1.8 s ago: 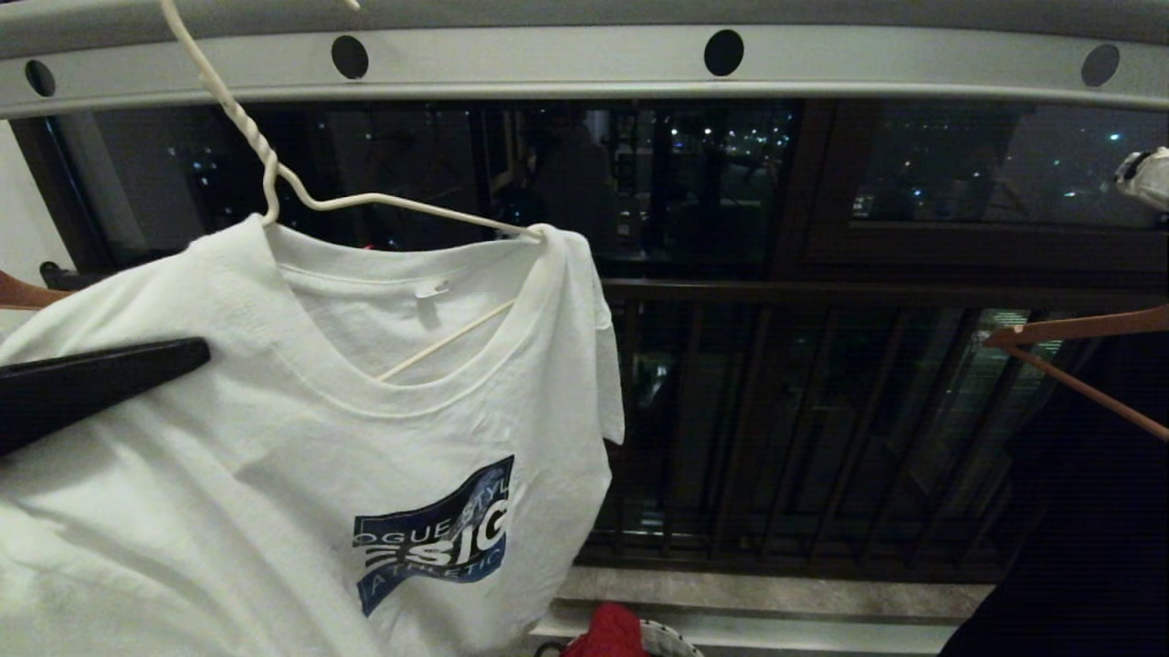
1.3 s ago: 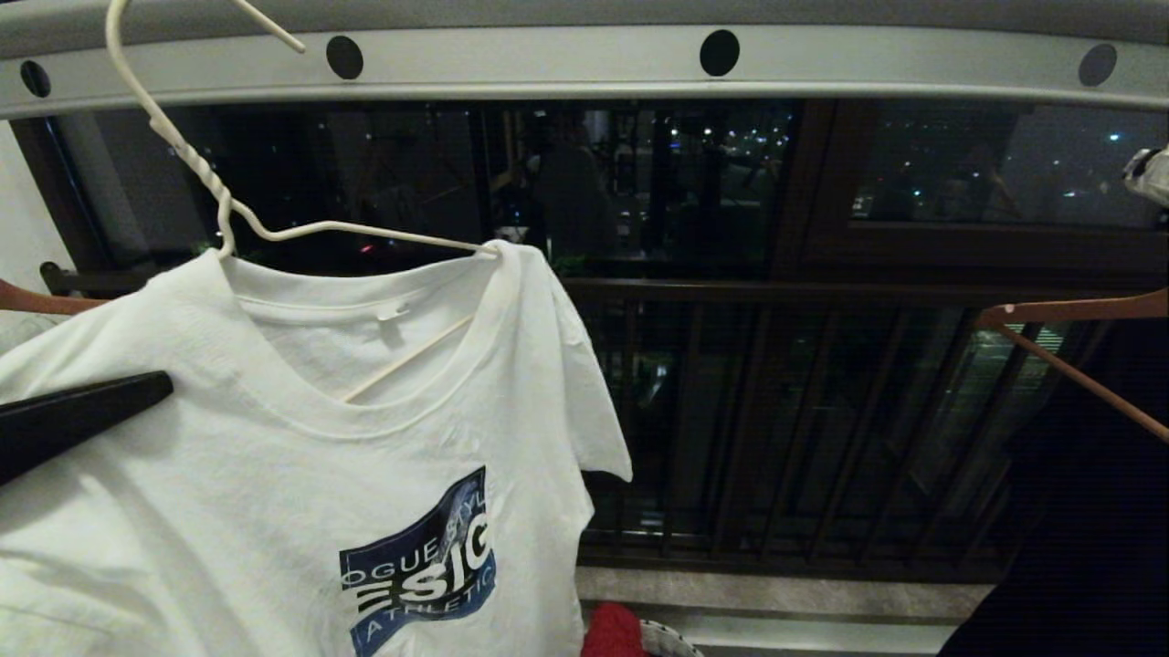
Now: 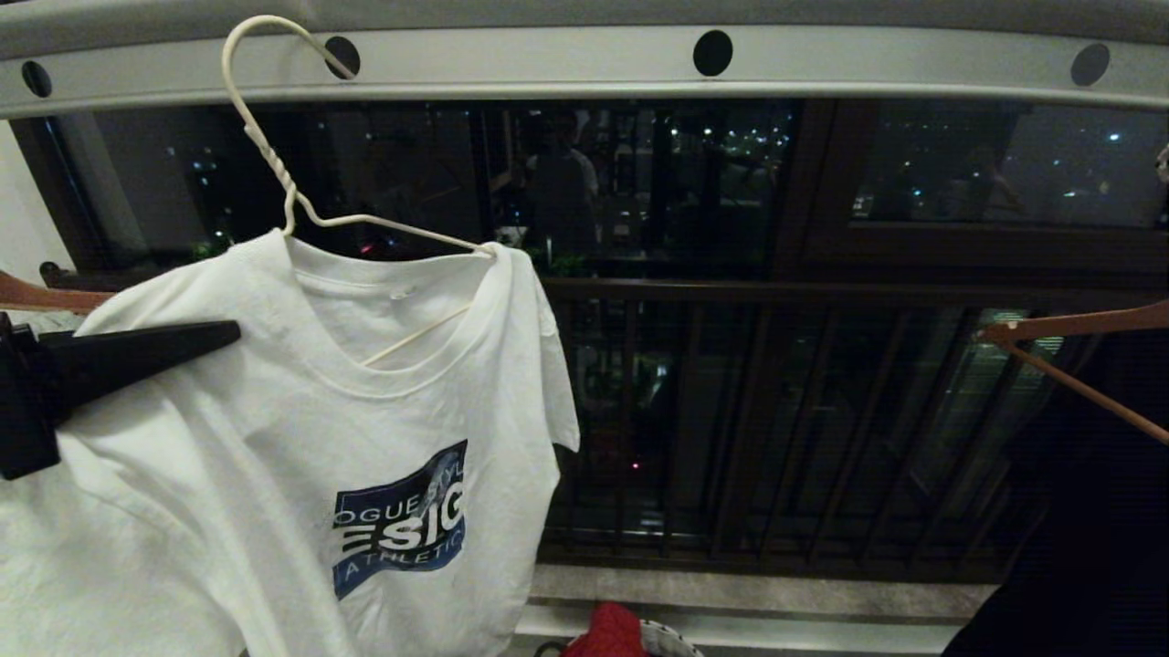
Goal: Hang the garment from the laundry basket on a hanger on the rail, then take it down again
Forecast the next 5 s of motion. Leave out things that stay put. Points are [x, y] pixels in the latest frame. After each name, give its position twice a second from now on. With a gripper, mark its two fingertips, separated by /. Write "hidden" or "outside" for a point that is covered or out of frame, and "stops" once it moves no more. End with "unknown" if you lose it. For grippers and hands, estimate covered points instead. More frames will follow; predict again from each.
white printed T-shirt: [292, 467] [308, 478] [329, 482] [340, 485] [334, 487] [342, 485] [341, 484] [325, 484] [342, 485] [353, 486] [340, 486]
white wire hanger: [270, 256] [308, 283] [326, 288] [336, 293] [333, 295] [336, 293] [337, 288] [329, 288] [341, 289] stops
robot's left gripper: [228, 321]/[232, 322] [260, 334]/[265, 336] [230, 319]/[265, 331] [147, 302]/[171, 297] [98, 375]/[99, 375] [15, 472]/[17, 471] [34, 583]/[80, 585] outside/[58, 617] [13, 547]/[146, 569] [146, 514]/[218, 532] [158, 581]/[163, 583]
robot's right gripper: [1167, 165]/[1167, 164] outside outside [1162, 165]/[1160, 164] [1140, 167]/[1138, 167] [1089, 181]/[1087, 181] [1064, 194]/[1063, 194] [1044, 205]/[1042, 205] stops

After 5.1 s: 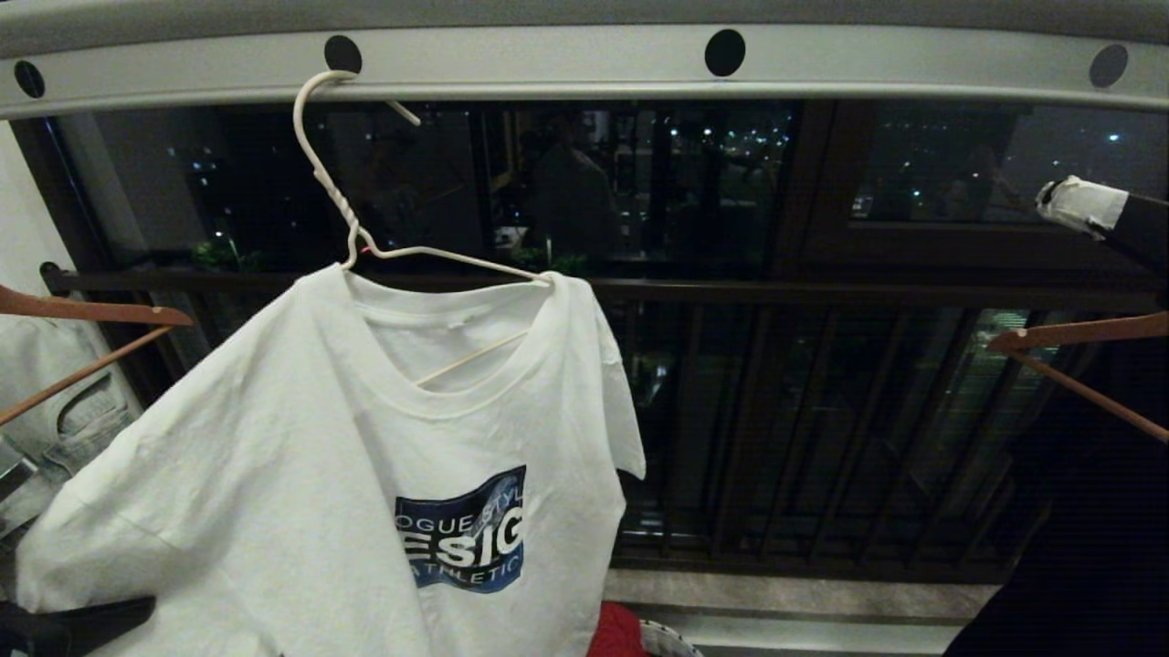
white printed T-shirt: [338, 484] [325, 489] [329, 489] [329, 493] [336, 495] [337, 498] [323, 501] [317, 502] [354, 489] [395, 474] [370, 482]
white wire hanger: [338, 290] [312, 294] [281, 303] [297, 306] [302, 309] [303, 310] [297, 310] [306, 304] [373, 284] [414, 274] [379, 282]
robot's left gripper: [152, 593]/[158, 594] outside outside outside outside outside outside outside outside outside outside
robot's right gripper: [1042, 206]/[1041, 206] [1042, 206]/[1041, 206] [1045, 204]/[1044, 204] [1047, 205]/[1046, 205] [1045, 207]/[1044, 207] [1047, 205]/[1046, 205] [1058, 201]/[1057, 201] [1067, 197]/[1065, 197] [1080, 192]/[1078, 192] [1086, 275]/[1084, 275] outside

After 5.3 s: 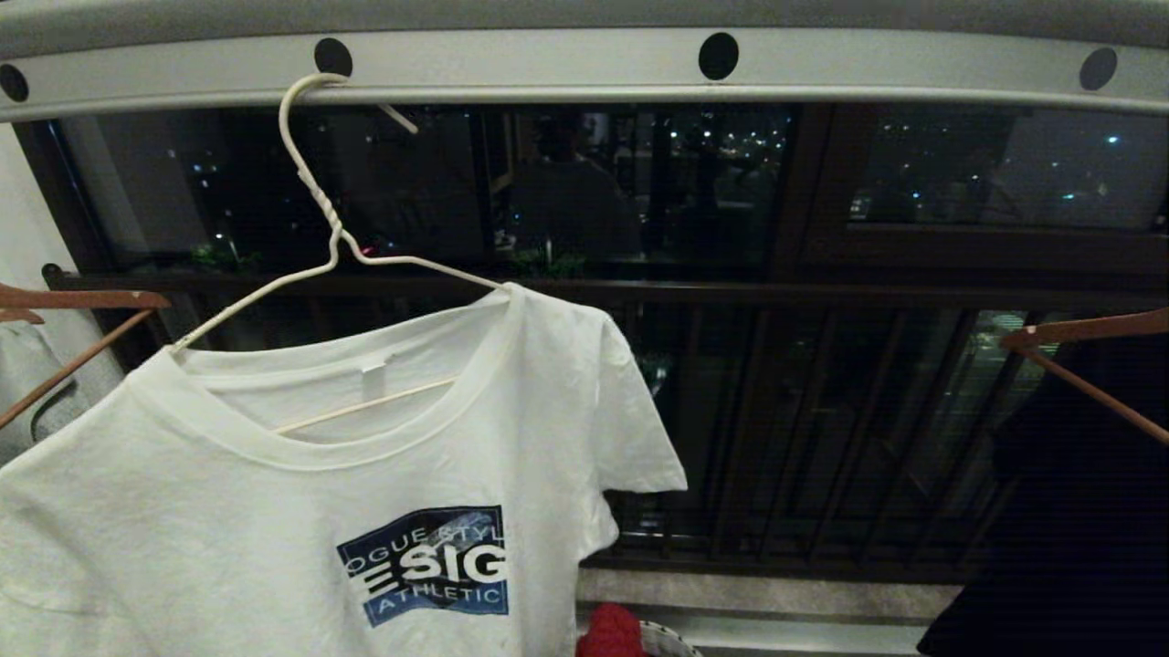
white printed T-shirt: [329, 496] [320, 496] [329, 495] [334, 490] [360, 484] [371, 486] [329, 494] [310, 498] [322, 497] [343, 490] [350, 488]
white wire hanger: [338, 292] [300, 307] [319, 301] [363, 289] [394, 282] [388, 286] [337, 299] [310, 306] [329, 303] [366, 293] [373, 290]

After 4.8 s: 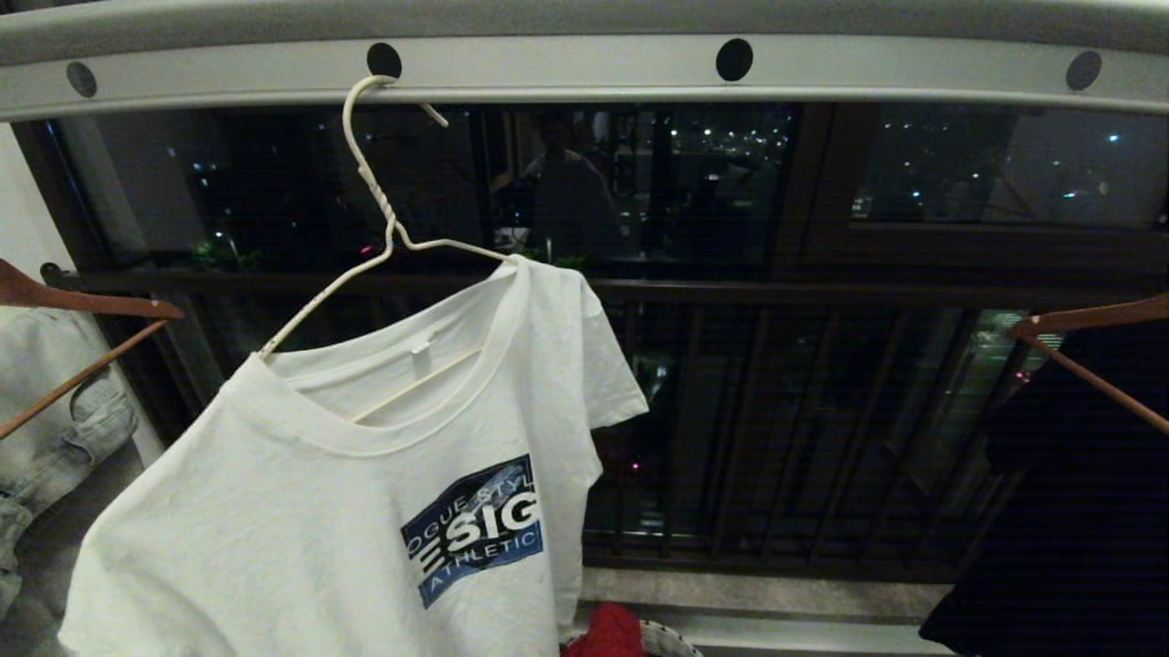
white printed T-shirt: [356, 485] [340, 491] [324, 497] [313, 501] [325, 496] [343, 491] [360, 485] [353, 486] [335, 487] [318, 489] [308, 480]
white wire hanger: [384, 287] [357, 295] [331, 303] [314, 309] [334, 301] [360, 292] [383, 285] [373, 287] [355, 289] [338, 292] [320, 276]
robot's left gripper: outside outside outside outside outside [182, 210]/[245, 193] [332, 227]/[415, 220] [382, 235]/[476, 239] [400, 239]/[450, 243] [409, 232]/[417, 233] [402, 220]/[410, 220]

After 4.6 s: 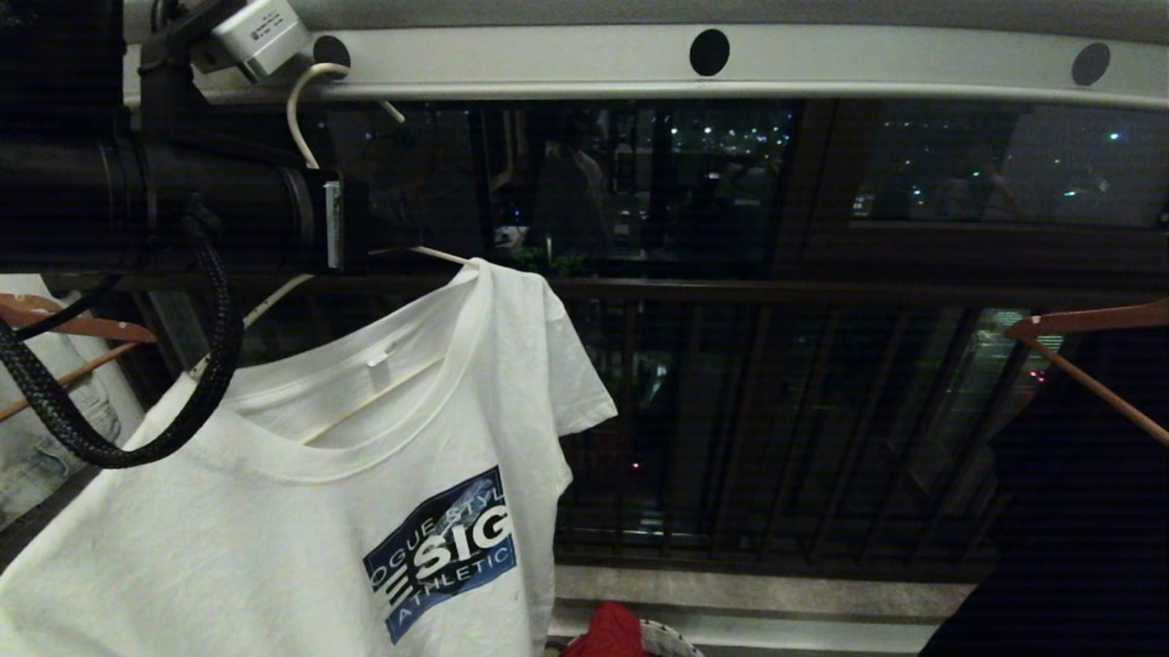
white printed T-shirt: [314, 489] [307, 478] [299, 467] [295, 458] [339, 488] [404, 518] [527, 544] [580, 551] [584, 551] [576, 545] [569, 536]
white wire hanger: [334, 292] [317, 272] [299, 252] [287, 237] [353, 288] [431, 344] [541, 412] [589, 444] [591, 445] [584, 435] [578, 422]
robot's left gripper: [408, 231]/[416, 232] [400, 217]/[408, 217] [388, 196]/[396, 196] [371, 138]/[380, 137] [386, 184]/[395, 184] [512, 277]/[521, 278] [584, 359]/[592, 361] [617, 385]/[624, 387] [621, 388]/[627, 390] [612, 365]/[618, 367] [601, 353]/[608, 354]
robot's right gripper: outside outside outside outside outside outside outside outside outside [970, 450]/[971, 450] [763, 365]/[765, 365]

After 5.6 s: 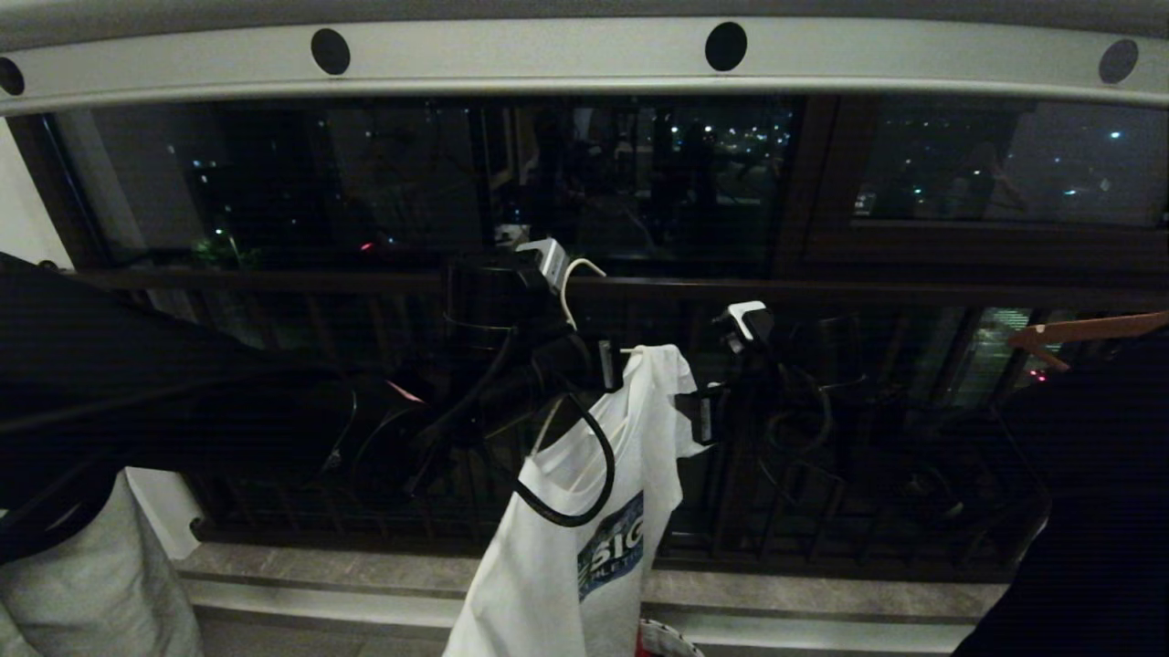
white printed T-shirt: [575, 524] [578, 524] [580, 523] [583, 522] [587, 522] [603, 519] [622, 515] [623, 518] [620, 522] [617, 527] [614, 532]
white wire hanger: [584, 401] [587, 400] [589, 399] [590, 398] [591, 398] [602, 408] [612, 422] [615, 425] [620, 425] [625, 425] [630, 425]
robot's left gripper: [607, 334]/[614, 334] [610, 332]/[617, 332] [612, 333]/[619, 333] [613, 331]/[620, 331] [612, 331]/[619, 331] [615, 344]/[622, 344] [628, 362]/[635, 363] [630, 362]/[637, 363] [646, 373]/[654, 374] [647, 368]/[655, 369] [647, 363]/[655, 364]
robot's right gripper: [669, 400]/[706, 391] [636, 400]/[697, 384] [623, 407]/[694, 388] [642, 384]/[717, 370] [670, 370]/[708, 363] [694, 352]/[696, 351] [732, 335]/[734, 335] [732, 346]/[734, 346] [740, 336]/[742, 336] [739, 346]/[741, 346] [717, 368]/[719, 368]

